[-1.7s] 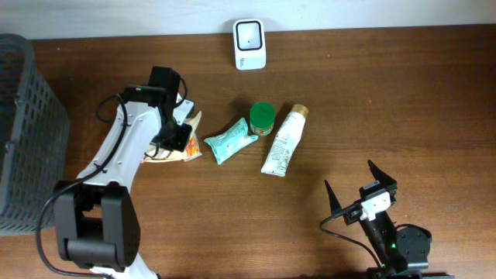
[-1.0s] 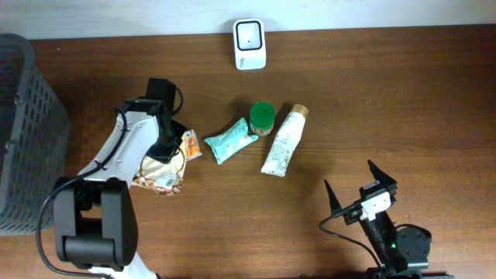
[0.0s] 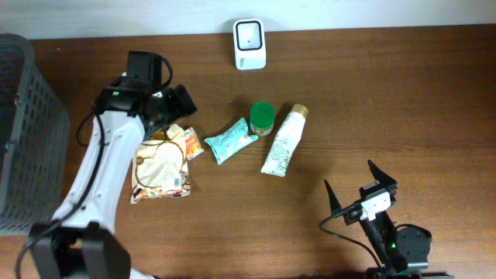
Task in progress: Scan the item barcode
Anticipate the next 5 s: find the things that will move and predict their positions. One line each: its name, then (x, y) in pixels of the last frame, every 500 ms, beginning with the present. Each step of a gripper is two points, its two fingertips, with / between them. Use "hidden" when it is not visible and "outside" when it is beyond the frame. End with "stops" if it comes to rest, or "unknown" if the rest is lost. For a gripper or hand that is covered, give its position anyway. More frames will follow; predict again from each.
green-lidded jar: (262, 119) (262, 119) (262, 119) (262, 119) (262, 119) (262, 119) (262, 117) (262, 115) (262, 114) (257, 93) (251, 73)
robot's left gripper: (157, 124)/(191, 105) (163, 127)/(200, 114) (144, 122)/(180, 106) (144, 122)/(180, 106) (128, 119)/(166, 106) (108, 119)/(148, 107) stops
robot's right gripper: (323, 182)/(362, 164) (314, 187)/(349, 164) (309, 137)/(340, 122) (268, 91)/(299, 79) (258, 103)/(287, 86) (248, 122)/(271, 100) (249, 118)/(266, 100) (252, 123)/(268, 108) (255, 113)/(268, 104) (241, 88)/(249, 88) (255, 66)/(256, 69)

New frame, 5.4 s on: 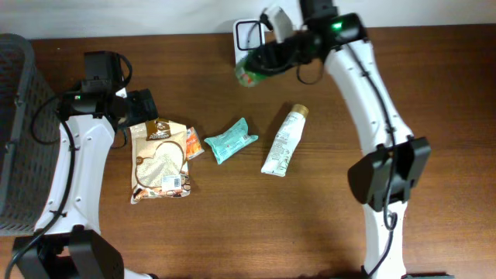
green-lidded jar: (253, 68) hidden hidden (247, 9) (253, 18) (277, 49) (302, 79) (351, 102) (392, 113) (412, 116) (419, 115)
robot's right gripper: (249, 62)/(262, 55) (251, 33)/(259, 17) (248, 16)/outside (251, 25)/(251, 8) (252, 27)/(251, 11) (247, 26)/(256, 9) (276, 90)/(293, 80) (346, 96)/(365, 97) (392, 103)/(409, 108) (417, 108)/(436, 117) (408, 107)/(442, 123)

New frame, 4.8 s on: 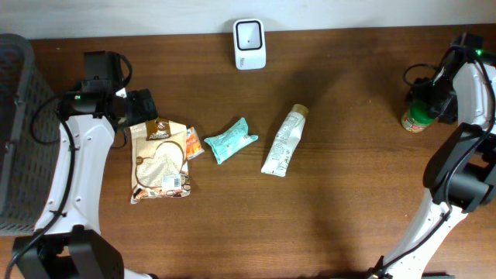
white tube with gold cap: (285, 141) (285, 141) (285, 141) (302, 148) (321, 156) (329, 160) (328, 155) (330, 145) (330, 139) (325, 138) (321, 136)
robot's right gripper: (412, 106)/(441, 120) (394, 60)/(434, 75) (311, 94)/(342, 99) (275, 120)/(285, 118) (322, 137)/(336, 139) (319, 159)/(336, 158) (315, 182)/(333, 179) (293, 141)/(310, 139) (306, 120)/(330, 118) (339, 138)/(362, 141) (328, 149)/(336, 149)

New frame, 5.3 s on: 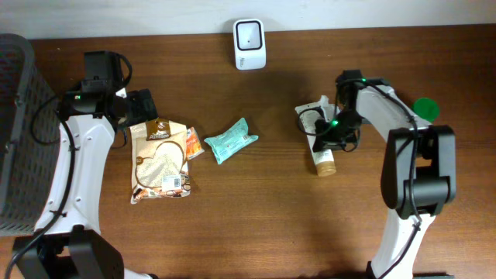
white tube with gold cap: (319, 136) (305, 135) (308, 135) (320, 136) (338, 136) (346, 136) (337, 147) (331, 153) (331, 153) (323, 141) (299, 131)
robot's right gripper: (316, 150)/(319, 150) (293, 149)/(307, 147) (289, 139)/(304, 138) (289, 163)/(302, 162) (333, 149)/(346, 150) (350, 116)/(359, 118) (308, 138)/(316, 138) (297, 139)/(306, 140) (355, 157)/(374, 163) (354, 154)/(371, 161) (306, 124)/(326, 128)

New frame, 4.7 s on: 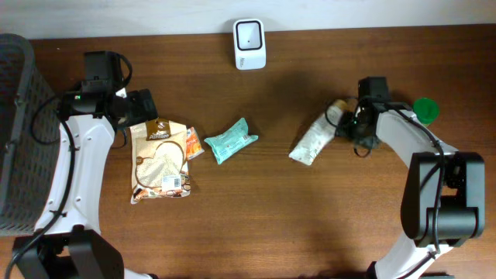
white tube with gold cap: (318, 133) (287, 130) (286, 130) (284, 129) (282, 142) (283, 147) (283, 146) (276, 139) (272, 126) (269, 113) (245, 77)
robot's right gripper: (341, 132)/(359, 139) (294, 123)/(314, 129) (277, 129)/(294, 138) (284, 134)/(285, 135) (281, 150)/(289, 150) (284, 149)/(296, 151) (279, 148)/(289, 153) (280, 149)/(280, 149) (277, 123)/(277, 123) (269, 119)/(269, 119) (241, 88)/(242, 88)

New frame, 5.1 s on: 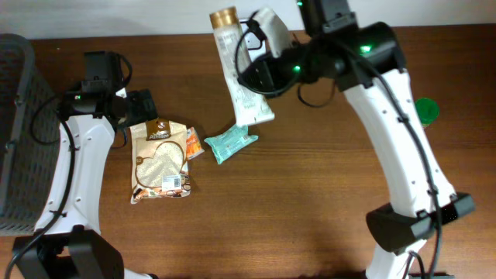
white tube with gold cap: (239, 68) (254, 27) (264, 28) (266, 29) (264, 35) (319, 75) (379, 118) (401, 138) stops
robot's right gripper: (238, 76)/(239, 76) (266, 36)/(266, 36) (273, 29)/(273, 29) (275, 37)/(276, 36) (271, 46)/(271, 46) (340, 70)/(340, 70) (381, 123)/(382, 123) (393, 137)/(408, 140) (313, 90)/(328, 91) (233, 125)/(244, 124) (210, 133)/(219, 133)

